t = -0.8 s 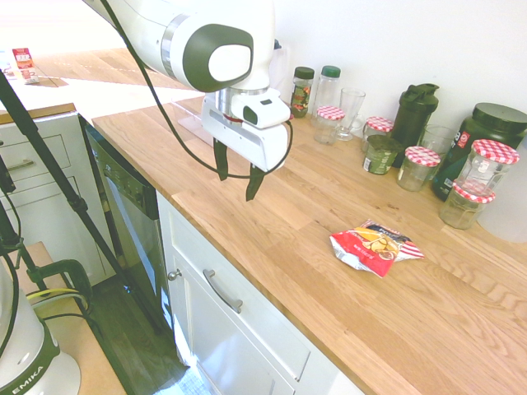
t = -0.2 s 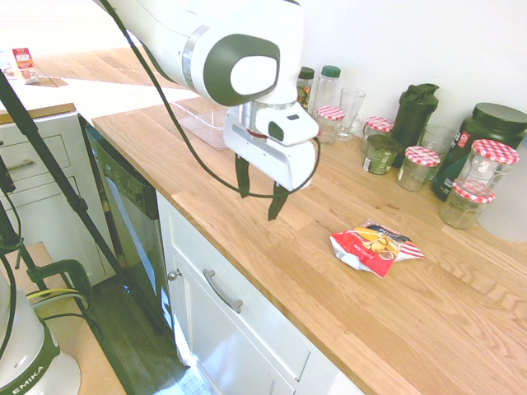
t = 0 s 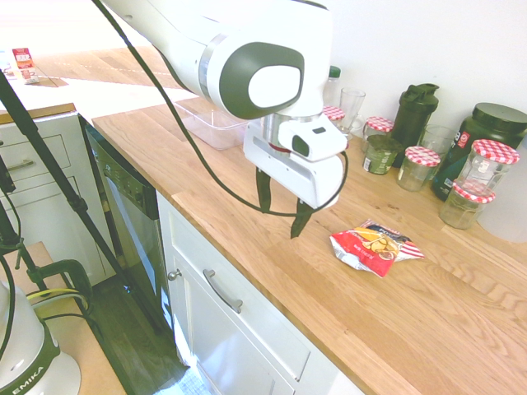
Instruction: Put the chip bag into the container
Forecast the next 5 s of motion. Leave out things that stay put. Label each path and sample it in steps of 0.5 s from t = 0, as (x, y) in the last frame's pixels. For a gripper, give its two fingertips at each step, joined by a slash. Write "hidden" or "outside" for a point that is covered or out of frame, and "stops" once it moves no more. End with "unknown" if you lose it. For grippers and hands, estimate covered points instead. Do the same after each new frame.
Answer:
red and silver chip bag: (375, 248) (375, 248) (375, 249) (375, 245) (375, 241) (366, 222) (337, 185) (280, 121) (233, 85) (214, 86) (217, 98)
gripper: (295, 233)/(267, 210) (345, 253)/(315, 228) (364, 257)/(333, 233) (361, 254)/(338, 236) (352, 244)/(338, 234) (346, 235)/(345, 235) (317, 151)/(317, 151) (261, 70)/(261, 70) (227, 45)/(227, 45) (205, 57)/(205, 57) (210, 66)/(210, 66)

